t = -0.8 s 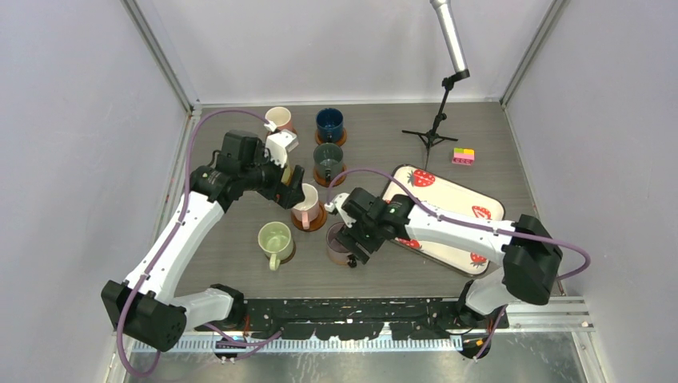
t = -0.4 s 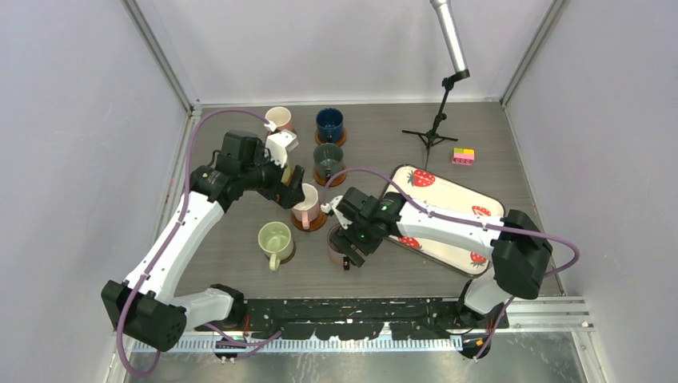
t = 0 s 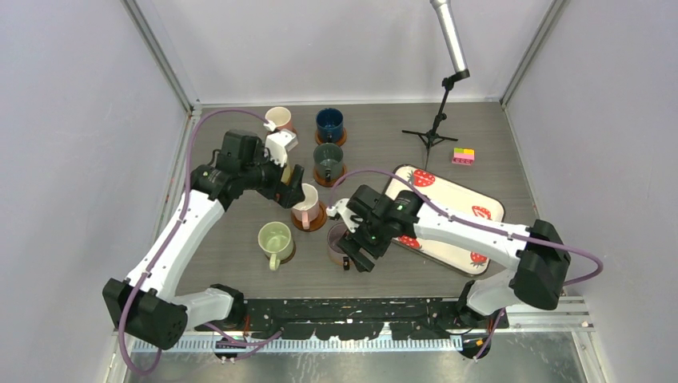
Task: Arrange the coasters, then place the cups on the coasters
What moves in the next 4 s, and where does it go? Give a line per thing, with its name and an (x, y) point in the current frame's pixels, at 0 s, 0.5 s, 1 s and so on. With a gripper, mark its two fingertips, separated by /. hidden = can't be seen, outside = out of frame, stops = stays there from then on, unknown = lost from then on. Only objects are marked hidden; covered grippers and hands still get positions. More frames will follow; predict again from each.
robot's left gripper: (280, 181)/(304, 197) (278, 180)/(303, 193) (277, 178)/(301, 190) (277, 178)/(301, 190) (277, 178)/(301, 190) (277, 179)/(301, 190) (277, 178)/(301, 190) (274, 176)/(297, 187) (219, 152)/(246, 157)
robot's right gripper: (360, 268)/(373, 247) (370, 247)/(384, 233) (401, 241)/(412, 229) (407, 248)/(410, 242) (418, 255)/(419, 253) (425, 260)/(425, 259) (431, 266)/(430, 258) (420, 255)/(421, 231) (398, 201)/(415, 182)

